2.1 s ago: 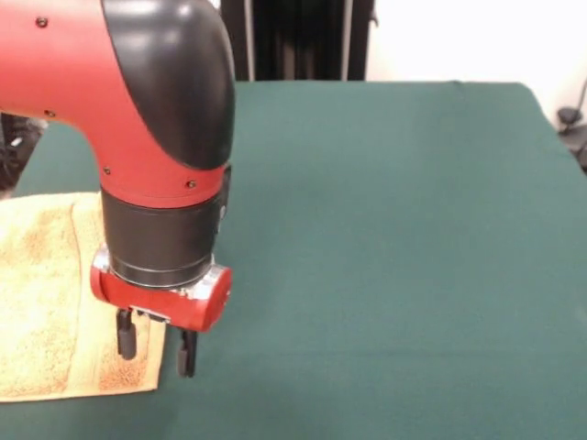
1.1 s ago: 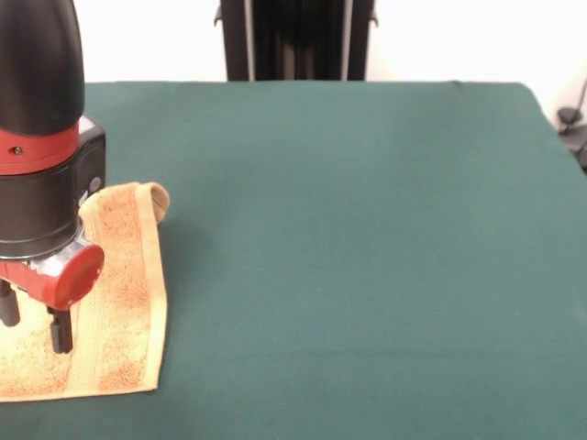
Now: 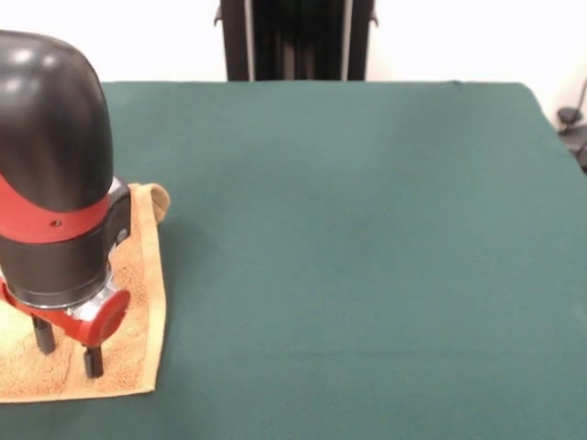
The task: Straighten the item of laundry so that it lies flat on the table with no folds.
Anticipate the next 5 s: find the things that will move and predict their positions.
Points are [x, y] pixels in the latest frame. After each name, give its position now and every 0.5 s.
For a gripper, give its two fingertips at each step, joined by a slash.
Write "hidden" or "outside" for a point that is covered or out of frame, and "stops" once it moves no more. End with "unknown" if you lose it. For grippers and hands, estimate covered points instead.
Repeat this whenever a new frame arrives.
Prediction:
orange towel: [80, 295] [73, 312] [72, 319] stops
gripper: [89, 392]/[55, 372] [64, 423]/[32, 401] [54, 437]/[20, 416] [63, 434]/[24, 418] [71, 434]/[31, 419] [100, 432]/[58, 419] [173, 435]/[129, 424] [148, 424]/[102, 412] [96, 411]/[47, 396] [81, 400]/[34, 386] [102, 407]/[60, 393]

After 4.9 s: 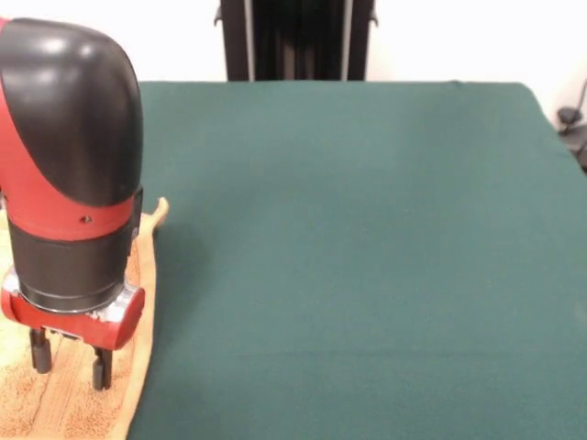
gripper: [94, 403]/[50, 389] [79, 422]/[36, 407] [57, 436]/[15, 419] [54, 436]/[16, 420] [77, 425]/[38, 410] [108, 416]/[69, 402] [104, 423]/[60, 410] [101, 427]/[58, 414] [80, 438]/[45, 424] [89, 433]/[59, 419] [94, 430]/[65, 418]

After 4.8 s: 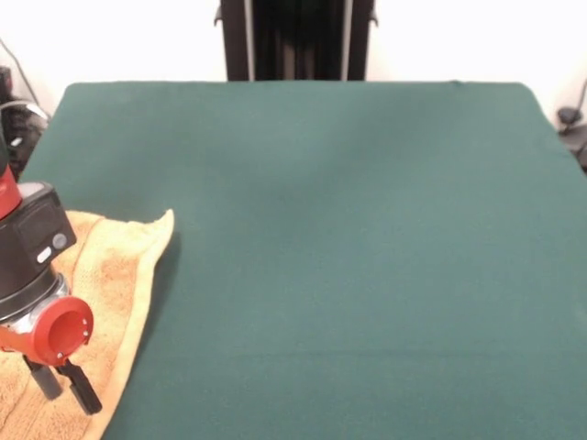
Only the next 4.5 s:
orange towel: [71, 321] [73, 322] [83, 325] stops
gripper: [91, 430]/[62, 418] [99, 429]/[71, 418] [142, 419]/[111, 409] [223, 400]/[186, 393] [286, 383]/[248, 378] [263, 372]/[222, 366] [191, 345]/[144, 336] [24, 310]/outside outside [6, 326]/outside

